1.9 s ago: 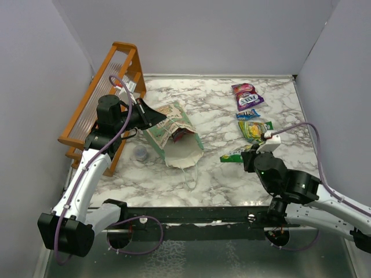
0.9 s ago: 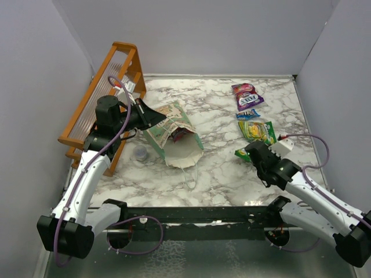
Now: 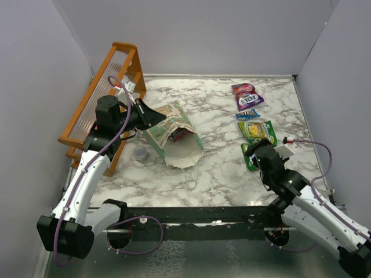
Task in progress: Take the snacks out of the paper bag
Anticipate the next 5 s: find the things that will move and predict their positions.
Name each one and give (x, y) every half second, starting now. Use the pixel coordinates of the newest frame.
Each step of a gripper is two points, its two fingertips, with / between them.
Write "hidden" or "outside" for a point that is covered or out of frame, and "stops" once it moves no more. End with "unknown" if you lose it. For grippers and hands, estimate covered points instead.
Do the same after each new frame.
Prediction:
green printed paper bag: (174, 136) (174, 136) (174, 136) (173, 135) (170, 134) (169, 134) (172, 140) stops
purple candy packet: (178, 132) (178, 132) (178, 132) hidden hidden hidden (176, 144) (181, 162) (201, 144) (216, 89) (217, 86)
robot's right gripper: (251, 146)/(264, 157) (218, 149)/(233, 143) (186, 187)/(189, 163) (177, 157)/(175, 139) (178, 149)/(172, 136) (175, 138)/(174, 136) (179, 145)/(179, 144) (186, 166)/(186, 165) (214, 133)/(214, 132) (230, 79)/(231, 79) (220, 79)/(221, 79)

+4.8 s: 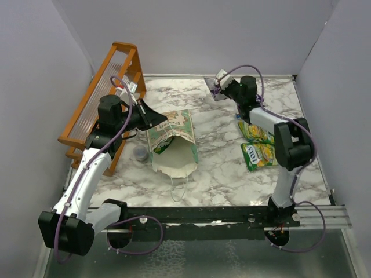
green printed paper bag: (173, 143) (173, 143) (173, 143) (173, 143) (173, 143) (173, 143) (172, 142) (171, 141) (170, 138) (170, 136) (170, 134)
purple candy packet: (216, 88) (219, 82) (221, 83) (223, 89) stops
robot's right gripper: (223, 82)/(223, 82) (222, 73)/(222, 73) (223, 96)/(223, 95) (223, 103)/(231, 91) (203, 157)/(210, 141) (194, 185)/(194, 165) (171, 169)/(166, 154) (164, 153)/(158, 139) (164, 142)/(159, 129) (162, 139)/(161, 136) (168, 145)/(169, 135)

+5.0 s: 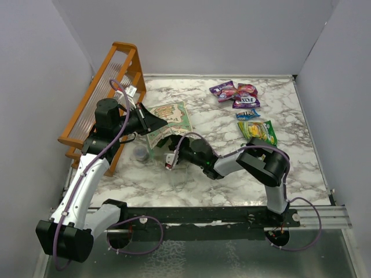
green printed paper bag: (170, 134) (170, 132) (169, 131) (170, 133) (171, 136) (172, 139) (175, 141) (176, 142) stops
crumpled green and yellow candy packet: hidden hidden hidden hidden hidden hidden (173, 153) (177, 158) (189, 149) (197, 104) (210, 107)
robot's right gripper: (168, 146)/(169, 136) (157, 135)/(167, 123) (150, 130)/(160, 120) (159, 142)/(164, 131) (172, 160)/(175, 150) (176, 165)/(180, 149) (176, 157)/(177, 151) (177, 161)/(178, 157) (194, 169)/(194, 163) (196, 111)/(201, 105) (215, 104)/(219, 100)

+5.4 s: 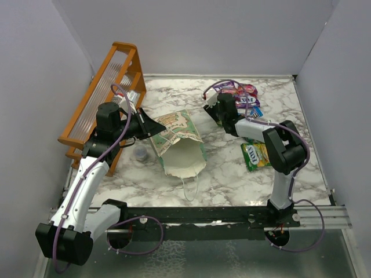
green printed paper bag: (178, 143) (178, 143) (178, 143) (178, 143) (176, 141) (173, 139) (173, 137) (173, 136) (173, 134) (171, 134) (173, 138)
robot's right gripper: (214, 111)/(222, 104) (211, 121)/(224, 108) (213, 155)/(221, 138) (190, 190)/(187, 168) (173, 155)/(171, 141) (171, 138)/(168, 126) (174, 137)/(173, 124) (171, 138)/(173, 124) (164, 129)/(165, 116) (171, 134)/(172, 123) (170, 138)/(173, 124)

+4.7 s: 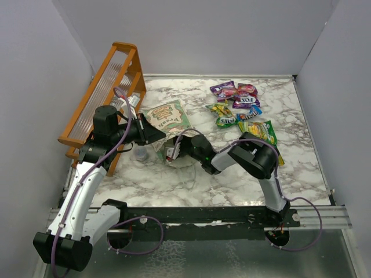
green printed paper bag: (171, 133) (175, 142) (175, 142) (172, 137) (170, 135) (169, 134) (169, 134) (169, 135) (170, 136) (171, 139) (171, 140)
robot's left gripper: (166, 134)/(166, 134) (177, 130)/(177, 130) (176, 139)/(176, 139) (175, 140)/(175, 140) (175, 137)/(175, 137) (177, 134)/(177, 134) (177, 135)/(177, 135) (174, 133)/(174, 133) stops
robot's right gripper: (173, 139)/(174, 127) (165, 142)/(168, 128) (166, 145)/(167, 131) (161, 140)/(161, 127) (168, 144)/(167, 130) (156, 142)/(158, 129) (148, 129)/(150, 113) (157, 135)/(156, 122) (169, 157)/(170, 139) (164, 148)/(170, 132) (172, 147)/(177, 134)

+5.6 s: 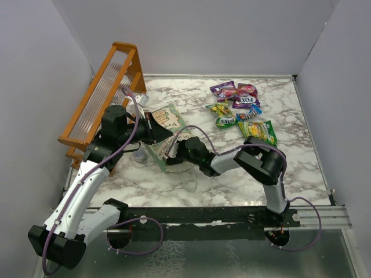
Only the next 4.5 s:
green printed paper bag: (169, 138) (169, 137) (169, 138) (169, 138) (166, 135) (164, 133) (169, 138) (169, 145) stops
teal candy packet: hidden hidden hidden hidden hidden hidden hidden (164, 174) (177, 167) (194, 151)
robot's right gripper: (169, 153)/(173, 138) (174, 150)/(174, 148) (172, 155)/(175, 144) (166, 159)/(168, 143) (154, 150)/(154, 137) (154, 141)/(154, 139) (169, 145)/(169, 145) (175, 165)/(175, 165) (187, 176)/(187, 175) (218, 131)/(218, 130)

